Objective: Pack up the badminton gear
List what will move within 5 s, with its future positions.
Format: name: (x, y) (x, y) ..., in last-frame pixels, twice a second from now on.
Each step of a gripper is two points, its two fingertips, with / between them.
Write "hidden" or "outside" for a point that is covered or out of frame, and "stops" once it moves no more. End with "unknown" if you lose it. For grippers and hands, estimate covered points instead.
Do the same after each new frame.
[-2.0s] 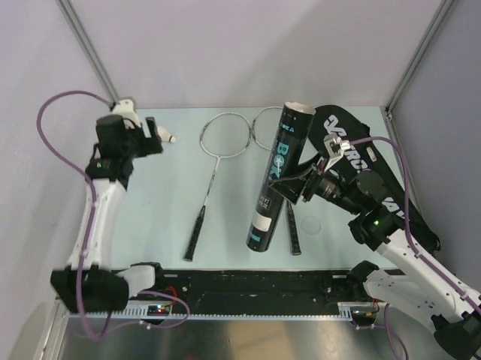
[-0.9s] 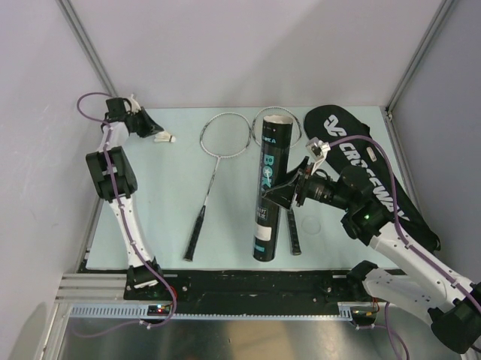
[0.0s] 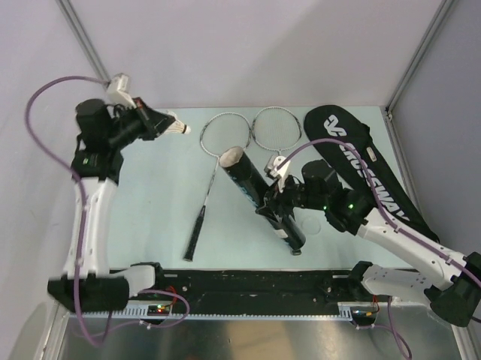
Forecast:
white shuttlecock: (177, 125) (190, 163) (201, 175) (211, 179) (214, 180) (214, 181) (213, 182) (212, 184) (210, 184) hidden hidden
robot's left gripper: (174, 118)/(174, 118) (185, 157)/(185, 157) (196, 169)/(196, 169) (212, 176)/(212, 176) (218, 179)/(218, 179) (212, 180)/(216, 182) (209, 178)/(216, 182) (206, 176)/(215, 183) (207, 179)/(210, 181) (214, 182)/(214, 182) (221, 182)/(221, 182)

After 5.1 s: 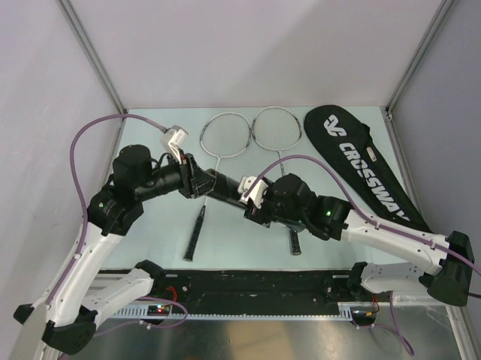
black shuttlecock tube: (256, 201) (265, 188) (316, 158) (396, 133) (420, 131) (426, 129) (426, 132) (427, 137) (418, 142) (308, 188) (263, 224)
clear plastic tube lid: hidden (310, 225) (310, 225) (310, 225) hidden hidden hidden hidden hidden (213, 161) (204, 173)
robot's left gripper: (217, 178)/(222, 181) (179, 145)/(199, 160) (233, 179)/(250, 188) (299, 214)/(308, 228) (314, 225)/(321, 236) (312, 230)/(317, 240) (315, 234)/(316, 235) (316, 227)/(316, 227) (305, 178)/(305, 178) (229, 166)/(229, 166) (211, 180)/(211, 180)
robot's right gripper: (249, 212)/(256, 193) (260, 200)/(270, 182) (303, 165)/(322, 156) (365, 137)/(389, 136) (393, 129)/(418, 133) (397, 129)/(424, 132) (403, 130)/(430, 134) (405, 135)/(432, 139) (392, 141)/(419, 143) (295, 192)/(311, 180) (258, 235)/(266, 217)

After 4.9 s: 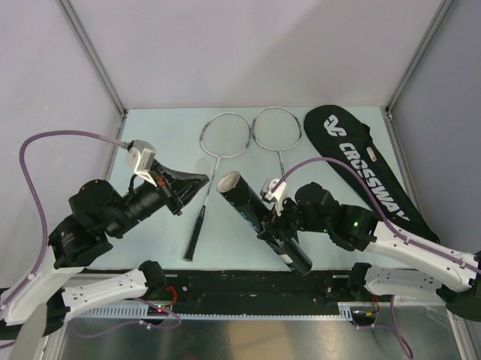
clear plastic tube lid: (203, 169) (212, 186) (221, 197) (223, 199) (225, 202) (228, 204) (229, 206) (230, 203) (229, 192) (227, 183) (227, 177)
robot's left gripper: (210, 177)/(210, 177) (220, 196)/(220, 196) (225, 201)/(225, 201) (228, 203)/(228, 203) (232, 206)/(232, 206) (233, 205)/(235, 208) (226, 194)/(232, 199) (236, 194)/(239, 196) (234, 187)/(238, 189) (225, 184)/(230, 185) (225, 182)/(231, 183)

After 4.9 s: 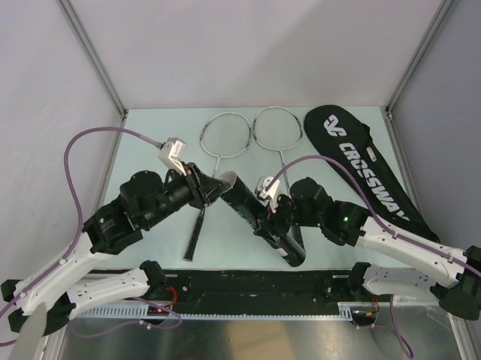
black shuttlecock tube: (262, 219) (253, 209) (247, 198) (239, 201) (207, 186) (169, 182) (159, 186) (152, 187) (147, 187) stops
clear plastic tube lid: (228, 182) (226, 162) (233, 140) (228, 137) (196, 123) hidden hidden hidden hidden (159, 142) (159, 142)
black Crossway racket bag: (366, 173) (366, 173) (366, 173) (366, 173) (366, 173) (366, 173) (366, 173) (366, 173) (366, 173) (367, 173) (350, 170)
robot's left gripper: (226, 184)/(231, 185) (205, 166)/(228, 171) (213, 171)/(235, 181) (235, 176)/(250, 183) (205, 161)/(221, 162) (157, 154)/(175, 154) (156, 164)/(173, 164) (145, 155)/(169, 152) (172, 174)/(198, 176) (171, 194)/(195, 194) (171, 192)/(195, 192)
robot's right gripper: (255, 229)/(262, 212) (246, 218)/(255, 202) (237, 207)/(246, 192) (228, 210)/(236, 196) (237, 206)/(252, 190) (269, 193)/(290, 191) (286, 192)/(310, 194) (307, 186)/(332, 190) (339, 168)/(357, 167) (343, 180)/(358, 177) (349, 167)/(349, 167)

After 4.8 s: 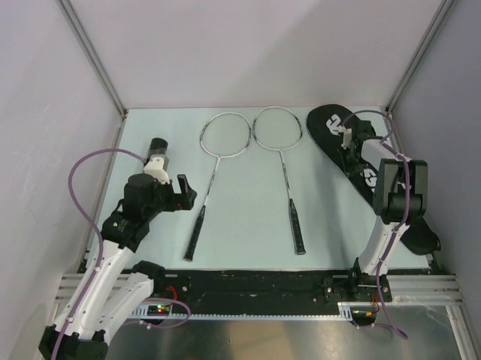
black Crossway racket bag: (368, 173) (323, 167) (285, 182) (271, 191) (271, 191) (267, 191) (257, 192) (244, 190) (236, 189) stops
robot's left gripper: (170, 192)/(195, 192) (172, 191)/(195, 190) (173, 191)/(196, 190) (182, 196)/(203, 195) (184, 198)/(205, 196) (183, 200)/(204, 198) (194, 204)/(215, 205) (224, 214)/(243, 220) (231, 221)/(233, 222) (223, 213)/(223, 213) (219, 210)/(219, 210)
robot's right gripper: (349, 175)/(350, 175) (327, 147)/(327, 147) (251, 173)/(256, 174) (280, 182)/(295, 185) (295, 205)/(306, 207) (293, 207)/(293, 207) (269, 207)/(269, 207) (242, 200)/(242, 200) (240, 198)/(240, 198) (281, 183)/(289, 185) (294, 201)/(305, 203)

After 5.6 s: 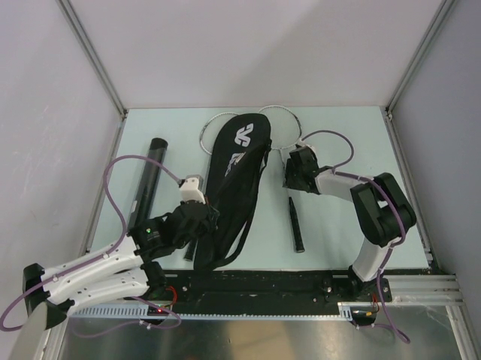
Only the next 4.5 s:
black Crossway racket bag: (234, 189) (238, 186) (242, 183) (247, 181) (252, 182) (257, 186) (262, 191) stops
white badminton racket with black grip: (286, 176) (301, 185) (315, 194) (316, 215) (302, 232) (286, 230) (276, 211) (268, 200) stops
robot's left gripper: (217, 212)/(217, 212) (219, 214)/(219, 214) (231, 212)/(231, 212) (244, 208)/(244, 208) (254, 206)/(254, 206) (261, 220)/(261, 220) (260, 230)/(260, 230) (256, 234)/(260, 235) (250, 242)/(258, 244) (253, 246)/(253, 246)
robot's right gripper: (285, 184)/(293, 185) (291, 182)/(291, 182) (315, 197)/(315, 197) (318, 215)/(318, 215) (301, 239)/(301, 239) (286, 230)/(286, 230) (273, 207)/(273, 207) (269, 200)/(269, 200) stops

